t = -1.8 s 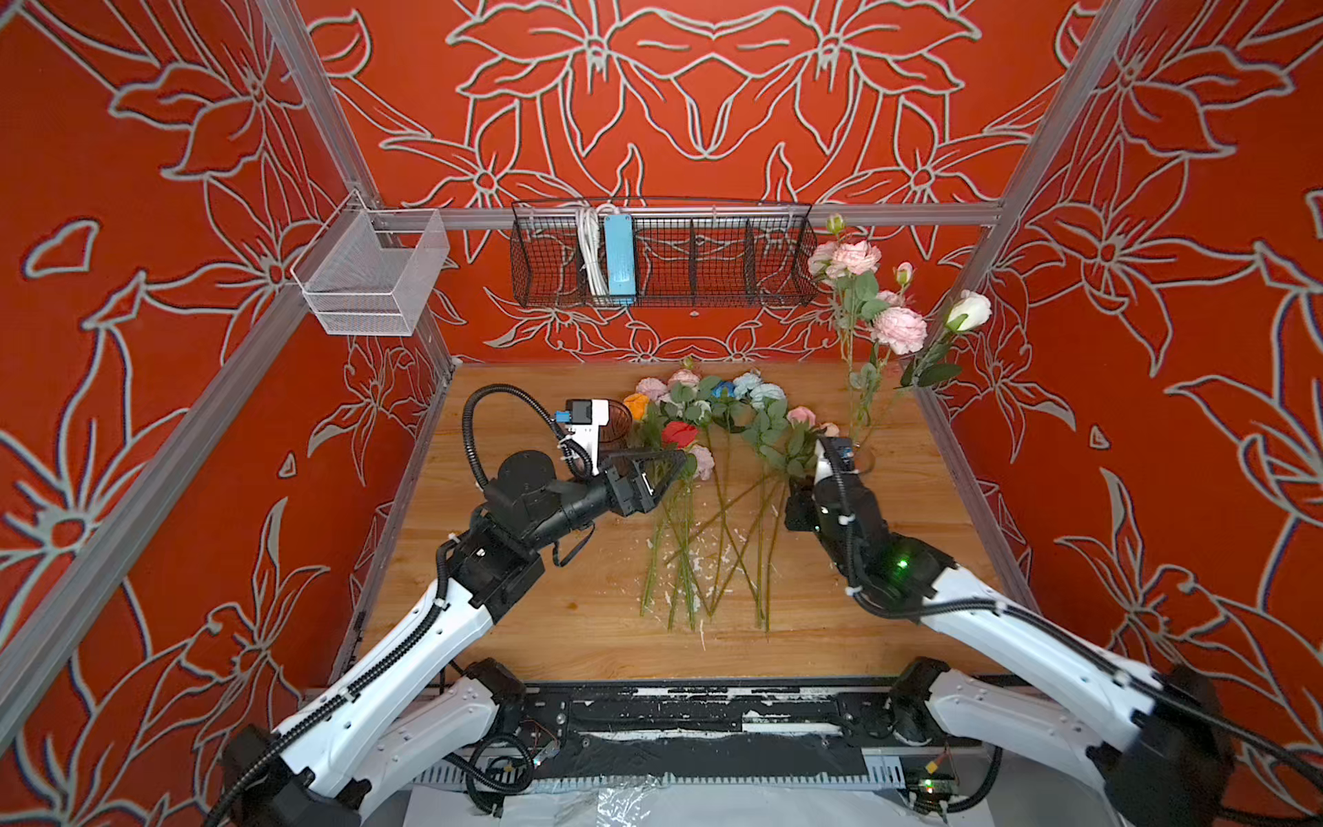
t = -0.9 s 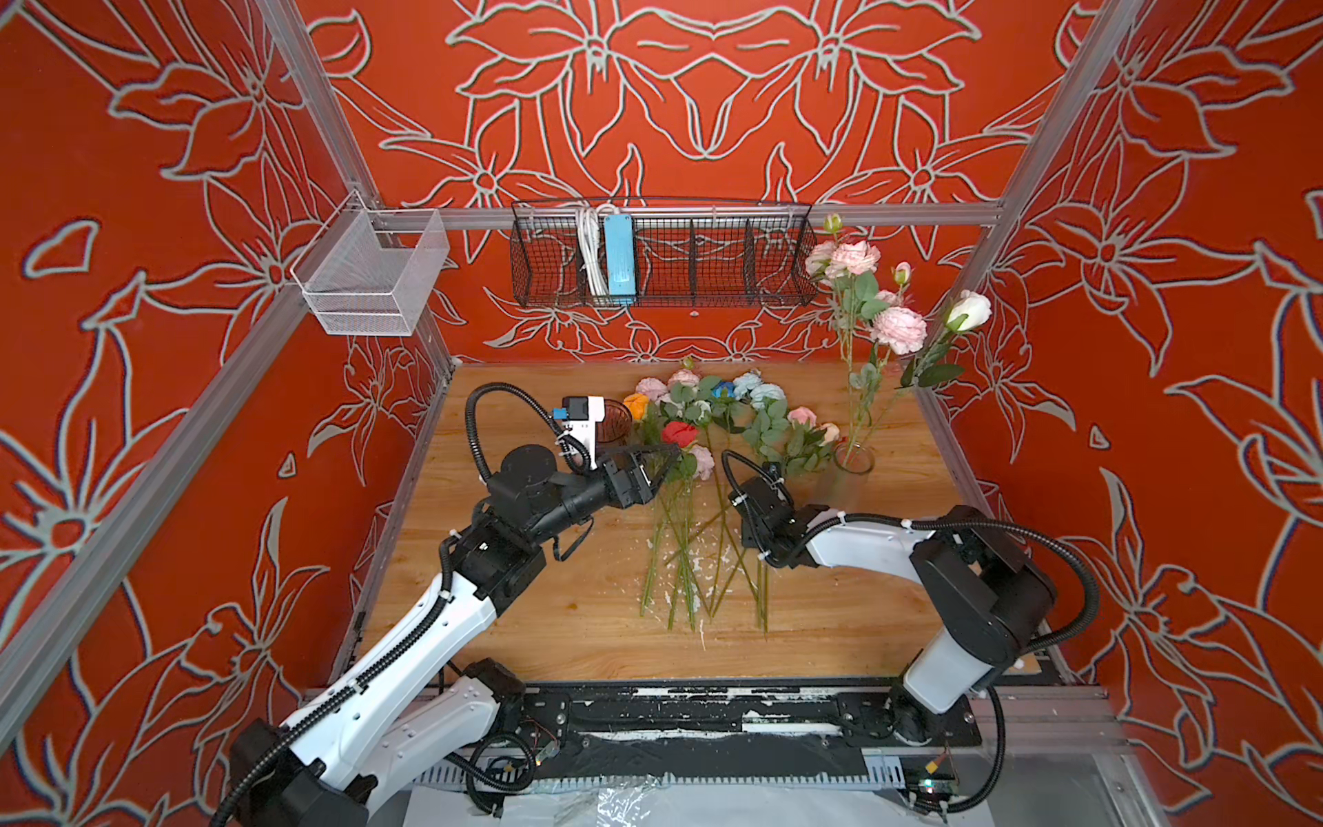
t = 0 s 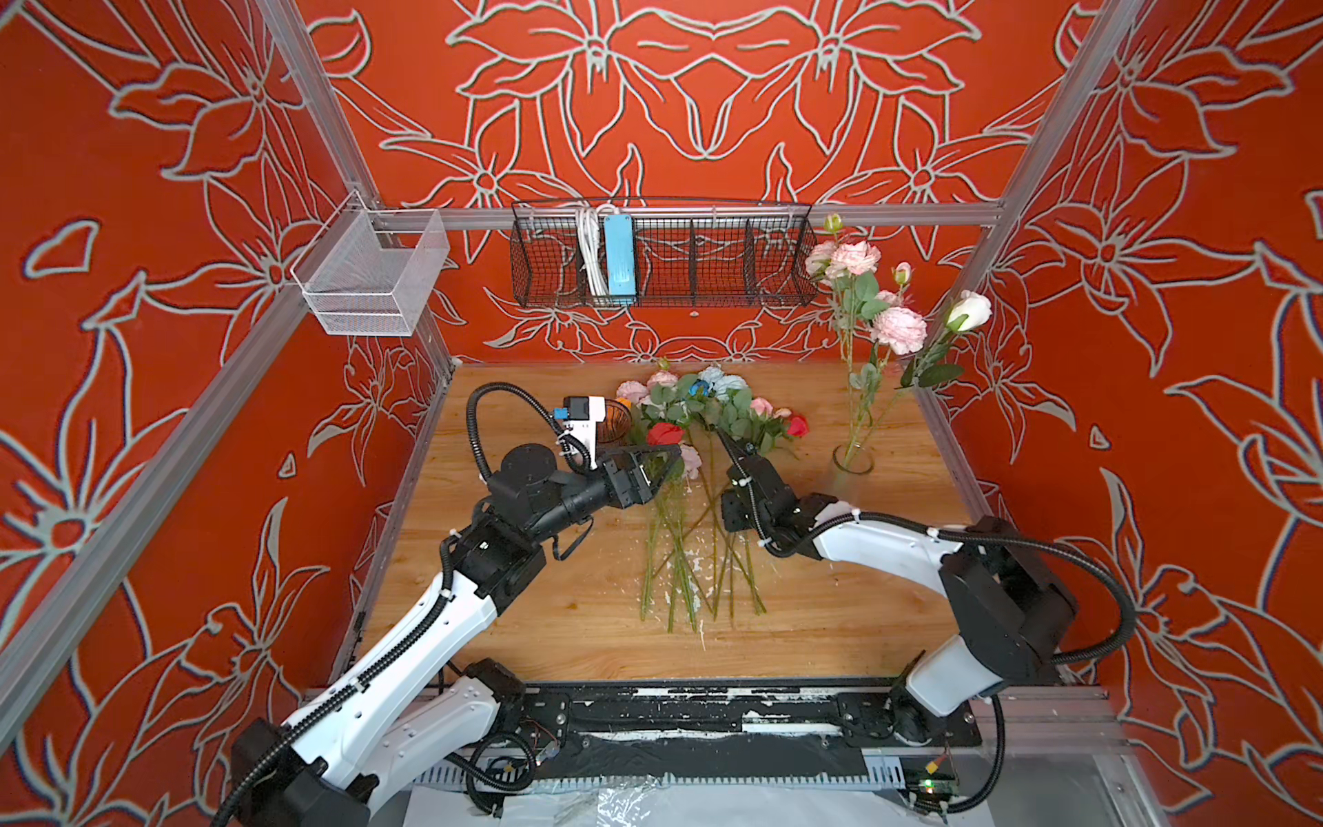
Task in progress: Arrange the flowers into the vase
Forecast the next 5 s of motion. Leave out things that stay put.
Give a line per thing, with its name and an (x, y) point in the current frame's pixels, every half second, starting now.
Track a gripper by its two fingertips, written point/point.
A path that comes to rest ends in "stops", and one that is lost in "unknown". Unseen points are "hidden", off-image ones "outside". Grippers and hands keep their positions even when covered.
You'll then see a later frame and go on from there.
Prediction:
red rose: (761, 457) (761, 457) (761, 457) (759, 455) (760, 456) (757, 452) (741, 431) (738, 390) (811, 322) (884, 254) (919, 233)
left gripper: (678, 455)/(670, 465) (678, 455)/(670, 465) (678, 455)/(670, 465) (678, 455)/(670, 465) (678, 455)/(670, 465) (678, 455)/(670, 465) (674, 455)/(666, 465) (663, 453)/(657, 463) (650, 442)/(647, 453) (636, 430)/(637, 442) (628, 424)/(631, 436)
right gripper: (724, 509)/(738, 494) (719, 496)/(734, 482) (723, 496)/(736, 483) (722, 496)/(734, 484) (723, 494)/(731, 486) (724, 488)/(731, 484) (722, 471)/(729, 467) (726, 440)/(734, 438) (780, 395)/(788, 393) (834, 350)/(842, 347) (863, 333)/(871, 331)

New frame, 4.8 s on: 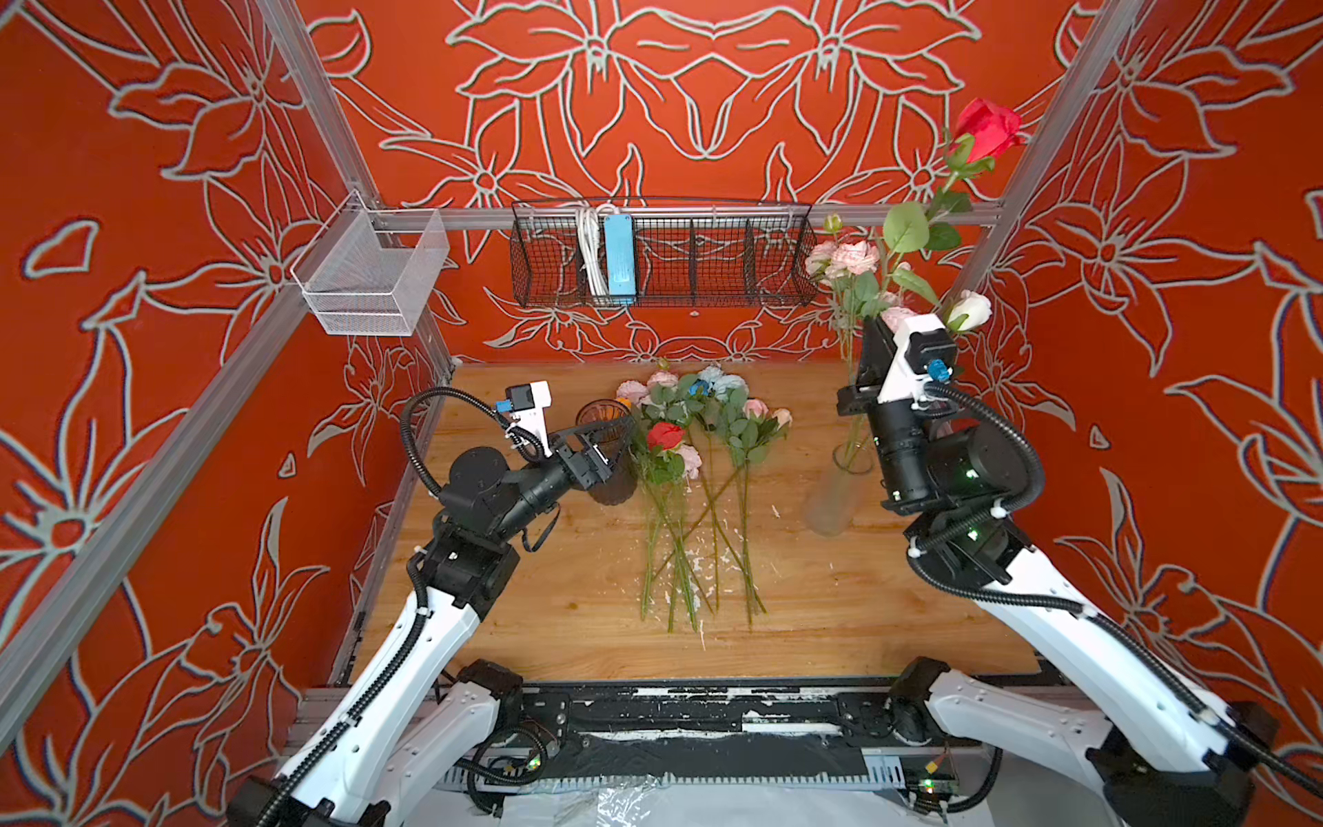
red rose: (928, 213) (904, 263) (887, 335) (877, 357) (872, 368) stops
pink rose: (746, 453) (746, 453) (746, 453) (746, 453) (746, 453) (746, 453) (746, 453) (746, 453) (746, 453) (749, 448) (742, 421)
left gripper: (628, 424)/(631, 436) (628, 424)/(631, 436) (628, 424)/(631, 436) (634, 421)/(636, 434) (647, 425)/(649, 436) (680, 444)/(679, 455) (687, 455)/(682, 467) (656, 452)/(653, 466) (642, 459)/(640, 473) (640, 457)/(638, 471) (644, 445)/(642, 459)
right gripper: (866, 323)/(874, 320) (858, 349)/(866, 347) (850, 378)/(858, 376) (869, 392)/(896, 391) (864, 412)/(901, 409) (819, 448)/(853, 440) (777, 491)/(804, 481) (750, 508)/(770, 500) (727, 502)/(746, 495) (736, 500)/(748, 496) (740, 480)/(748, 478)

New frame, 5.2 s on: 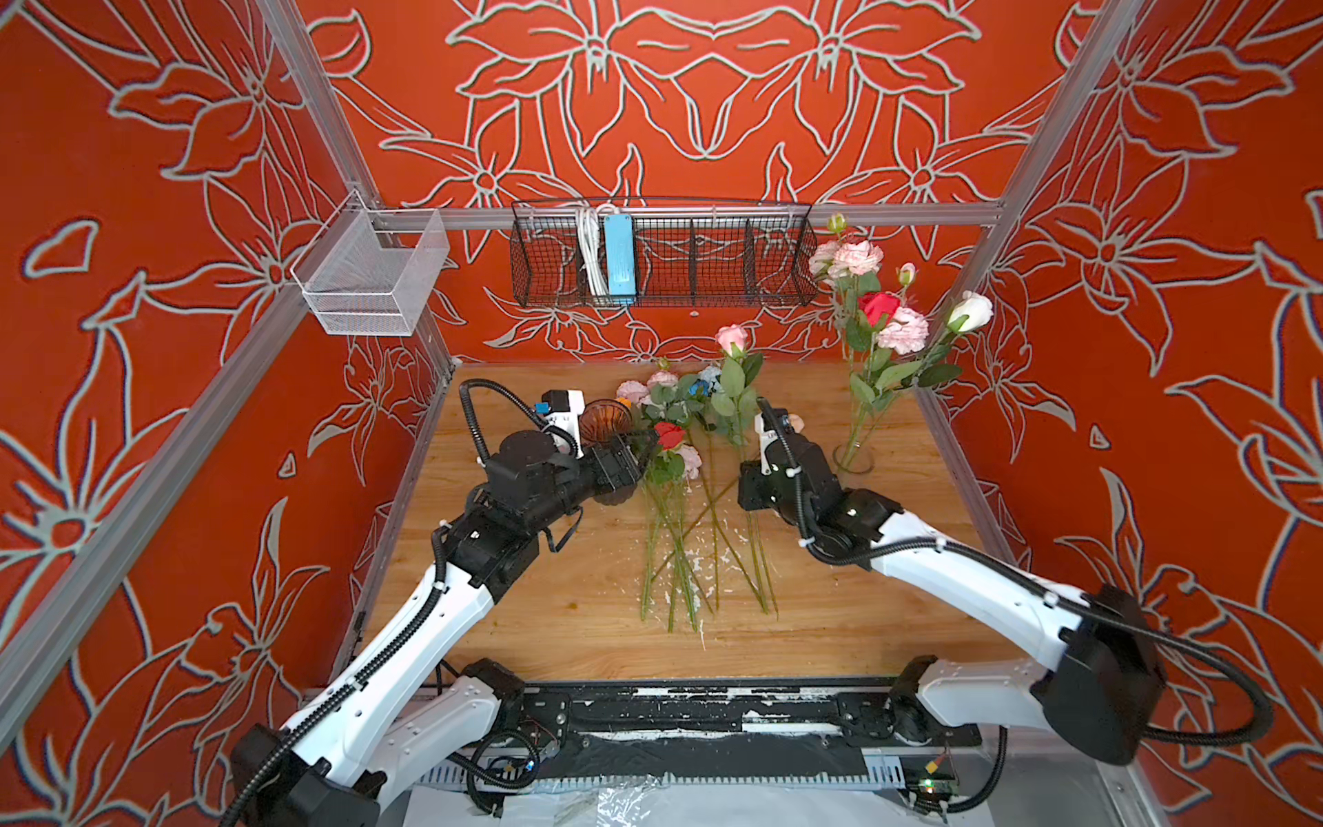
pink rose: (736, 405) (803, 306) (925, 216) (998, 227) (980, 275) (912, 370) stops
left gripper: (647, 438)/(645, 453) (673, 441)/(668, 454) (690, 442)/(684, 455) (690, 442)/(684, 455) (690, 442)/(684, 455) (692, 442)/(686, 455) (692, 445)/(686, 455) (686, 448)/(679, 458) (691, 439)/(686, 451) (725, 469)/(714, 469) (756, 502)/(739, 489)
right gripper: (740, 469)/(748, 467) (788, 410)/(796, 408) (869, 351)/(877, 350) (917, 347)/(925, 347) (905, 370)/(914, 370) (887, 403)/(924, 405) (916, 455)/(957, 467) (862, 512)/(890, 521) (850, 546)/(872, 556) (845, 559)/(862, 578) (841, 567)/(853, 594)

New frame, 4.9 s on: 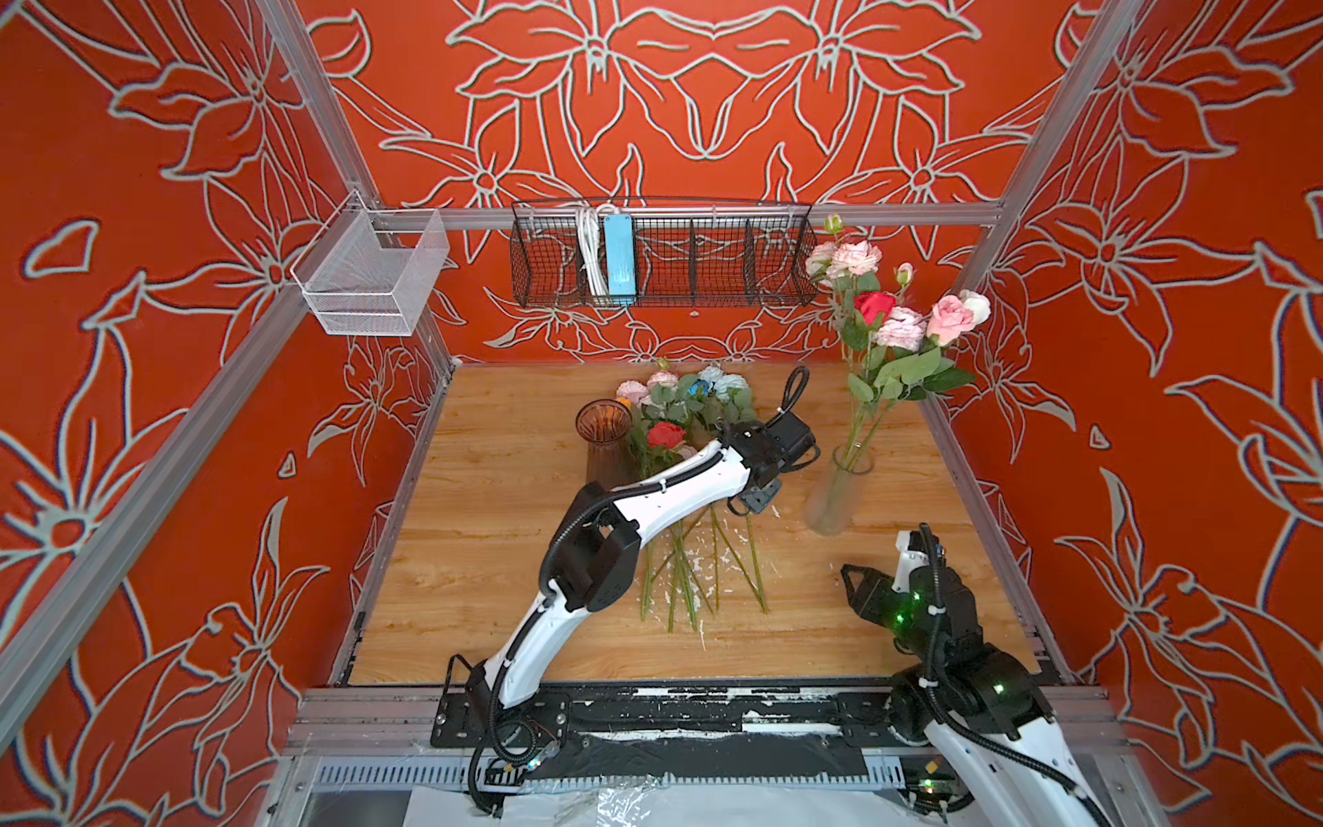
cream rose: (755, 463) (755, 463) (755, 463) (755, 463) (764, 415) (759, 367) (861, 280) (951, 283) (982, 314) (943, 399) (972, 420)
left gripper: (757, 502)/(740, 490) (752, 500)/(734, 487) (747, 497)/(729, 484) (743, 493)/(733, 485) (749, 462)/(742, 458) (749, 448)/(741, 446) (836, 408)/(828, 404) (901, 380)/(893, 376) (911, 392)/(903, 386) (901, 428)/(883, 407) (895, 430)/(872, 409)

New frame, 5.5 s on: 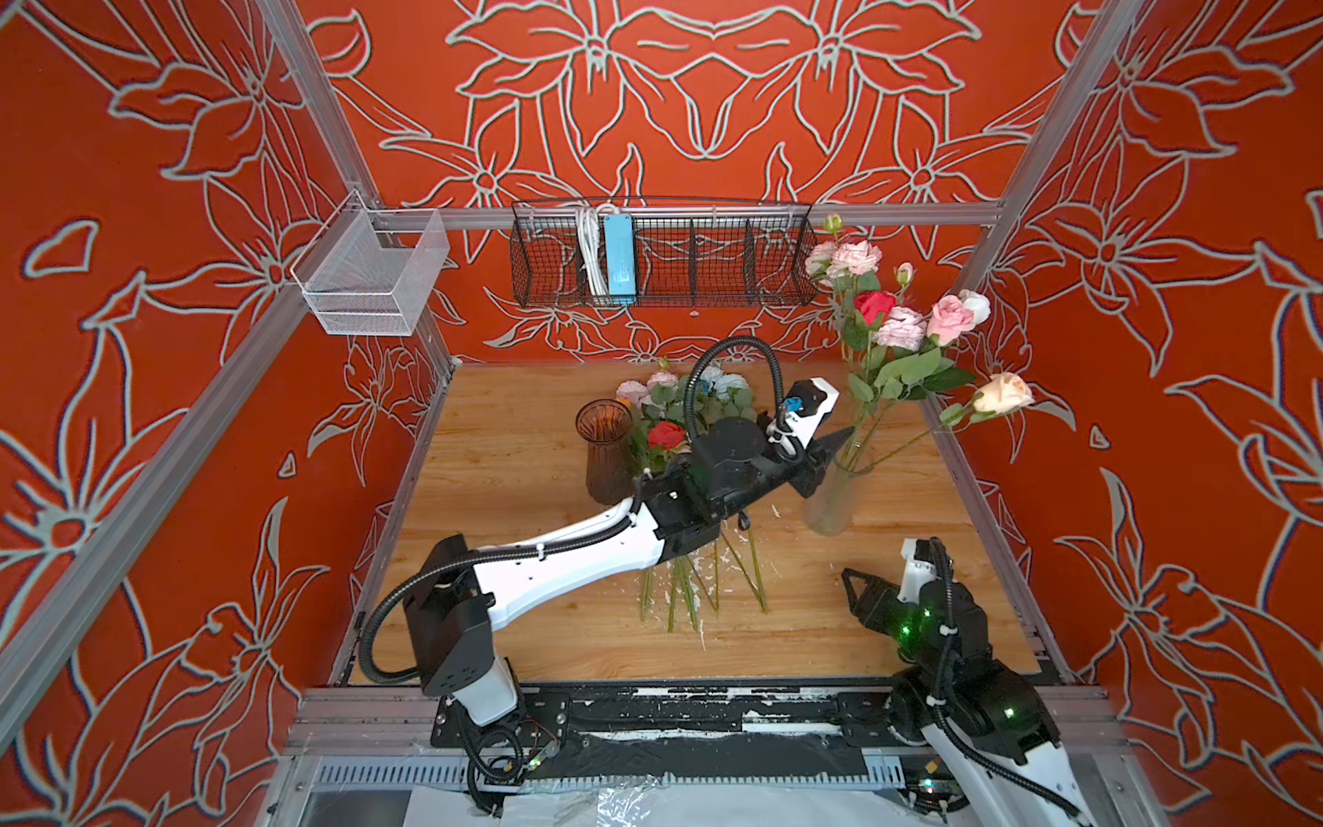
blue rose: (705, 434) (705, 434) (705, 434) (705, 434) (705, 434) (705, 434) (713, 434) (720, 403) (749, 374) (782, 345) (723, 256)
pale blue flower: (732, 424) (732, 424) (732, 424) (732, 424) (732, 424) (732, 424) (748, 424) (762, 425) stops
left gripper: (854, 428)/(833, 416) (777, 480)/(757, 471) (757, 499)/(731, 492) (748, 493)/(721, 487) (742, 487)/(715, 481) (732, 483)/(705, 478) (721, 482)/(709, 479) (728, 464)/(719, 462) (749, 454)/(741, 451) (774, 443)/(766, 438) (736, 378)/(728, 376)

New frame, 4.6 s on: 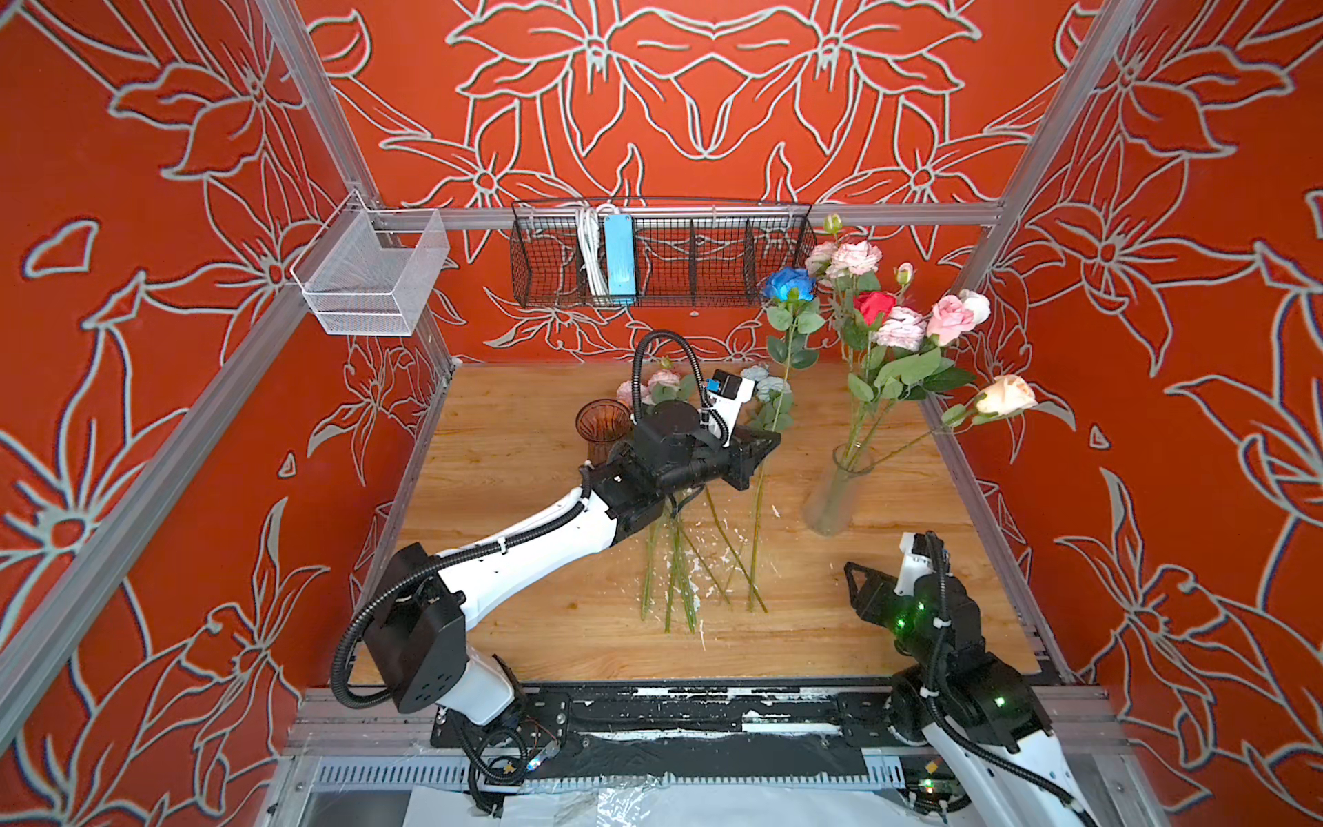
blue rose: (788, 337) (707, 236) (523, 161) (561, 256) (555, 296) (541, 302) stops
left gripper: (779, 436)/(771, 432) (726, 364)/(717, 362) (589, 296)/(581, 296) (601, 351)/(593, 351) (600, 379)/(574, 377) (635, 413)/(610, 411) (759, 491)/(734, 484) (794, 498)/(767, 492) (766, 495)/(744, 489) (748, 497)/(731, 491) (730, 499)/(719, 494)

